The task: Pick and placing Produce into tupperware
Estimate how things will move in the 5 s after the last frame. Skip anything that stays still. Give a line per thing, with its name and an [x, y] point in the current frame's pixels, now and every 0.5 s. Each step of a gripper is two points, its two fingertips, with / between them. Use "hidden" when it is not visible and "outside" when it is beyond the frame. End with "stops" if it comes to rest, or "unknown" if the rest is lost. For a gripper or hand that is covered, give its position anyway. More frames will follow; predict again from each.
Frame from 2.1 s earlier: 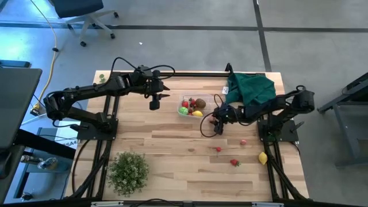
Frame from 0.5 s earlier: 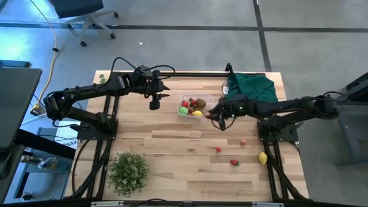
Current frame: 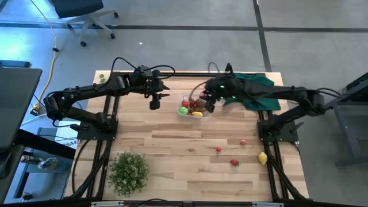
pink and white radish: [202, 95] [193, 102] stops
robot's right gripper: [199, 96]/[201, 93] [194, 107]/[196, 104] [193, 107]/[195, 105] [193, 107]/[195, 103] [193, 102]/[195, 97] [210, 102]/[211, 96] [223, 123]/[223, 116] [222, 141]/[220, 134] [220, 151]/[217, 144] stops

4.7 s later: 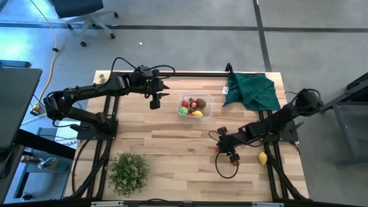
small red radish: [219, 149] [219, 149] [219, 149] [219, 149] [217, 145] [210, 124] [204, 103] [198, 94] [195, 102] [196, 106] [198, 108]
robot's right gripper: [218, 152]/[216, 146] [218, 152]/[215, 146] [217, 153]/[214, 147] [217, 153]/[215, 149] [216, 153]/[215, 149] [207, 138]/[206, 133] [203, 89]/[205, 84] [194, 100]/[196, 97] [193, 107]/[195, 103] [193, 107]/[195, 103] [192, 105]/[193, 101]

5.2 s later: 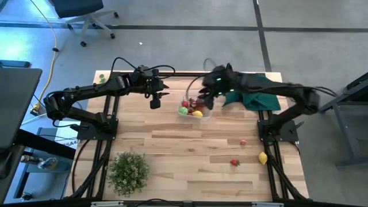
small pink fruit: [243, 142] [243, 142] [243, 142] [243, 142] hidden hidden hidden hidden hidden hidden [215, 110]
robot's right gripper: [197, 97]/[198, 93] [234, 109]/[236, 106] [246, 138]/[248, 135] [243, 140]/[246, 136] [241, 142]/[245, 137] [240, 146]/[244, 140] [239, 146]/[243, 141] [240, 145]/[244, 141] [241, 144]/[243, 141] [229, 139]/[231, 136] [213, 109]/[215, 105]

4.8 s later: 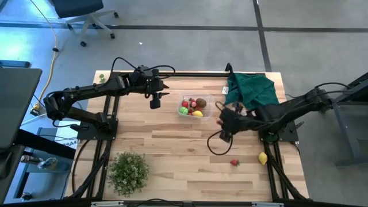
small pink fruit: [220, 122] [210, 98] hidden hidden hidden hidden hidden [208, 113] stops
robot's right gripper: [217, 123]/[218, 119] [204, 97]/[206, 94] [202, 106]/[204, 103] [204, 111]/[206, 108] [203, 113]/[204, 110] [202, 113]/[203, 109] [202, 114]/[204, 109] [212, 109]/[213, 105] [242, 121]/[245, 117] [243, 148]/[245, 144] [236, 157]/[236, 153]

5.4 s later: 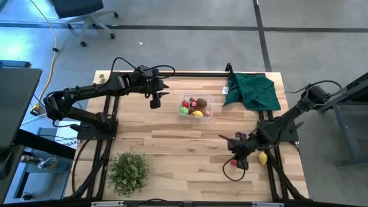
red strawberry: [235, 163] hidden hidden hidden hidden hidden hidden hidden hidden [200, 92] hidden
robot's right gripper: [231, 159]/[231, 154] [233, 166]/[233, 161] [233, 166]/[233, 160] [233, 166]/[234, 156] [233, 168]/[233, 158] [232, 167]/[233, 158] [232, 164]/[232, 159] [230, 163]/[231, 158] [213, 145]/[214, 139] [198, 103]/[200, 97] [201, 101]/[203, 96]

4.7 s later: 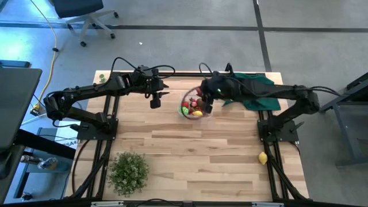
red strawberry: [200, 92] hidden hidden hidden hidden hidden [204, 112] stops
robot's right gripper: [197, 94]/[199, 88] [201, 107]/[203, 103] [202, 111]/[203, 107] [202, 114]/[203, 109] [202, 114]/[202, 109] [202, 113]/[203, 107] [216, 112]/[219, 105] [246, 132]/[249, 129] [258, 151]/[258, 151] [261, 156]/[261, 156] [266, 158]/[266, 158]

